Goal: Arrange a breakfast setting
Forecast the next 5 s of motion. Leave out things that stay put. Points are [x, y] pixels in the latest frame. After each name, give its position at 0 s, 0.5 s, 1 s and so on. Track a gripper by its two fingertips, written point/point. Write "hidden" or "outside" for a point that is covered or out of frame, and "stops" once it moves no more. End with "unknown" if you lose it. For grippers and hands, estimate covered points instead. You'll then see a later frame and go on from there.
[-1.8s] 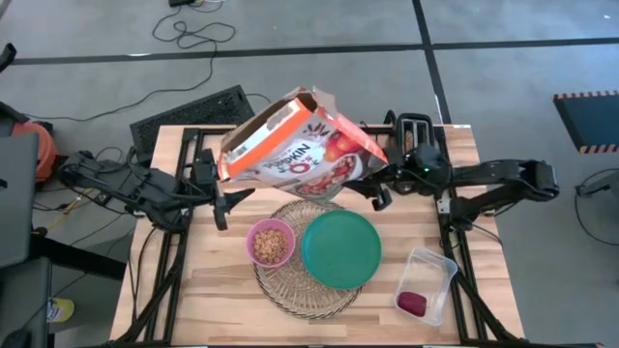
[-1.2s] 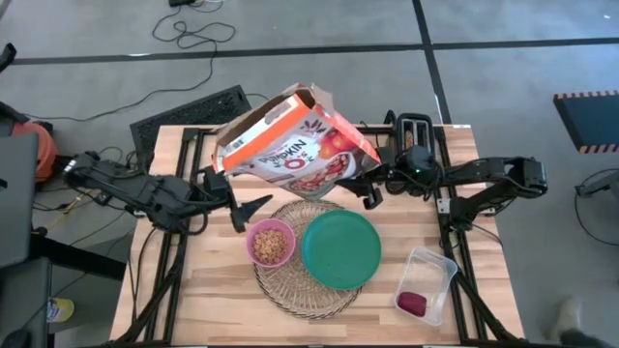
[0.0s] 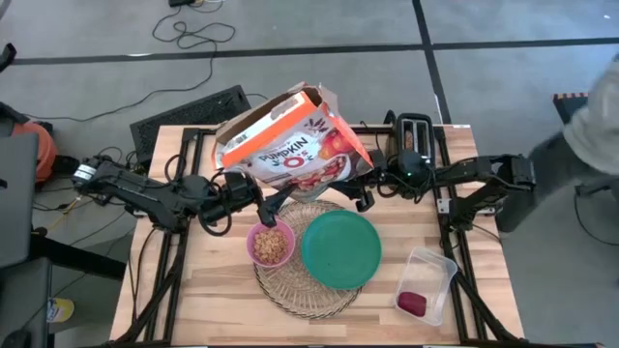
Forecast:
orange and white cereal box: [293, 145] [292, 145] [284, 143] [268, 138] [265, 141] [267, 144] [268, 144] [267, 143] [237, 119] [221, 114] [217, 120]
robot's left gripper: [286, 157]/[298, 183] [287, 162]/[296, 180] [277, 161]/[286, 179] [260, 155]/[268, 173] [265, 163]/[272, 181] [270, 166]/[277, 184] [275, 167]/[281, 185] [259, 162]/[266, 180] [232, 142]/[242, 157] [206, 130]/[222, 139] [210, 137]/[224, 143]
robot's right gripper: [328, 182]/[323, 166] [329, 185]/[323, 165] [326, 184]/[320, 164] [320, 192]/[314, 169] [319, 180]/[319, 177] [317, 184]/[316, 181] [317, 178]/[317, 177] [310, 180]/[310, 178] [314, 189]/[314, 187] [331, 234]/[331, 233] [340, 259]/[339, 258]

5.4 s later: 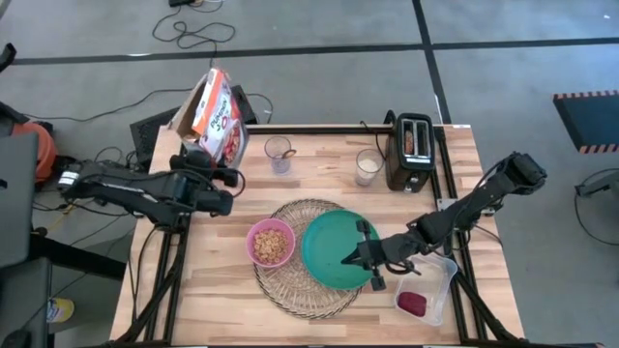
orange and white cereal box: [213, 124] [212, 129] [211, 134] [211, 137] [211, 138] [211, 139] stops
robot's left gripper: [209, 149]/[223, 153] [207, 161]/[220, 163] [206, 165]/[221, 168] [205, 167]/[223, 171] [206, 169]/[223, 173] [206, 170]/[224, 174] [204, 177]/[226, 184] [207, 180]/[229, 189] [214, 194]/[233, 205] [221, 210]/[237, 224] [235, 233]/[246, 249]

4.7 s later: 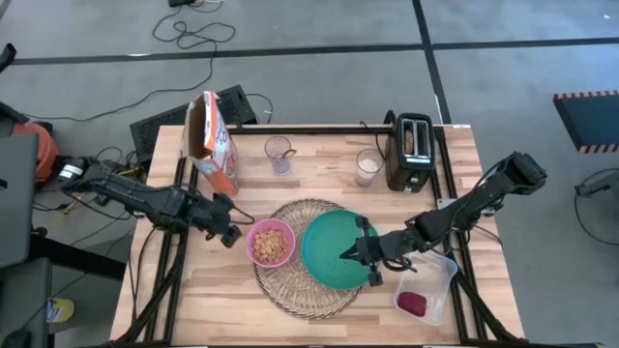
robot's left gripper: [227, 220]/[241, 234] [237, 240]/[247, 256] [250, 241]/[255, 262] [261, 240]/[269, 263] [286, 251]/[288, 279] [306, 243]/[310, 270] [307, 241]/[313, 267] [307, 236]/[314, 263] stops
robot's right gripper: [340, 257]/[340, 256] [340, 257]/[340, 255] [336, 251]/[336, 250] [338, 260]/[338, 259] [346, 273]/[345, 272] [372, 222]/[372, 221] [408, 151]/[410, 149] [402, 138]/[413, 133] [405, 138]/[413, 136] [403, 141]/[411, 138] [405, 143]/[410, 141]

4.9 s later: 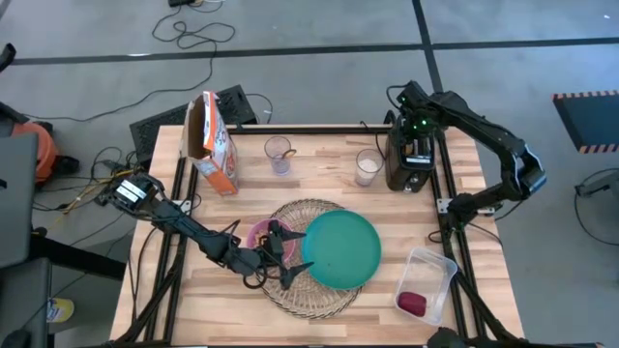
bagel half: [408, 143] [409, 142] [410, 140] [410, 141] [399, 154] [371, 192] [350, 229] [343, 246] stops
robot's right gripper: [404, 141]/[411, 140] [405, 138]/[408, 137] [412, 128]/[415, 127] [421, 127]/[423, 127] [410, 143]/[412, 142] [375, 180]/[376, 178] [351, 218]/[351, 217] [343, 234]/[343, 233] [343, 235]/[344, 233] [342, 238]/[345, 230] [359, 250]/[360, 239]

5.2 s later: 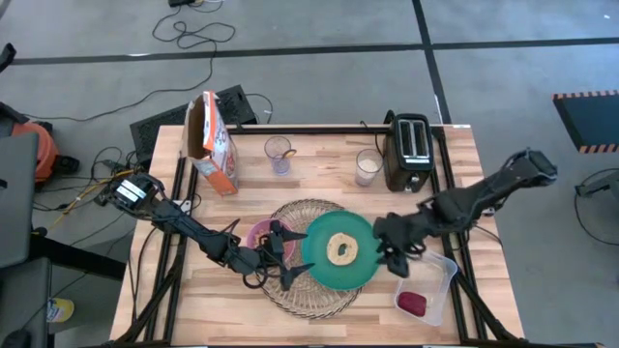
dark red fruit piece: [412, 304] [412, 304] [412, 304] [412, 304] [412, 302] [419, 283] stops
clear plastic container: [426, 286] [426, 286] [426, 286] [426, 286] [425, 285] [427, 270] stops
robot's right gripper: [377, 263]/[377, 253] [412, 295]/[414, 284] [420, 307]/[423, 296] [421, 311]/[425, 296] [417, 307]/[421, 292] [430, 284]/[435, 269] [429, 284]/[434, 269] [423, 286]/[427, 262] [424, 284]/[427, 259] [422, 288]/[423, 264] [424, 285]/[425, 266]

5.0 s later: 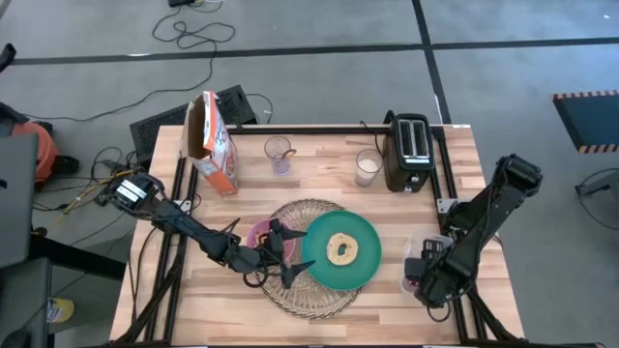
dark red fruit piece: [417, 278] [410, 273] [367, 267] [351, 267] [349, 267] [346, 268] [345, 268] [332, 260] [329, 257] [326, 256] [323, 256]
robot's left gripper: [308, 234]/[315, 261] [311, 235]/[318, 262] [329, 246]/[336, 274] [345, 250]/[352, 278] [347, 256]/[352, 274] [344, 259]/[348, 276] [341, 260]/[346, 278] [328, 253]/[332, 273] [324, 246]/[329, 265] [322, 249]/[327, 270] [316, 242]/[324, 264]
robot's right gripper: [424, 285]/[425, 266] [415, 280]/[417, 260] [372, 277]/[370, 256] [354, 277]/[352, 256] [355, 277]/[352, 257] [369, 278]/[365, 251] [366, 281]/[358, 255] [349, 275]/[341, 247] [343, 271]/[333, 241] [334, 270]/[327, 243] [330, 266]/[324, 242]

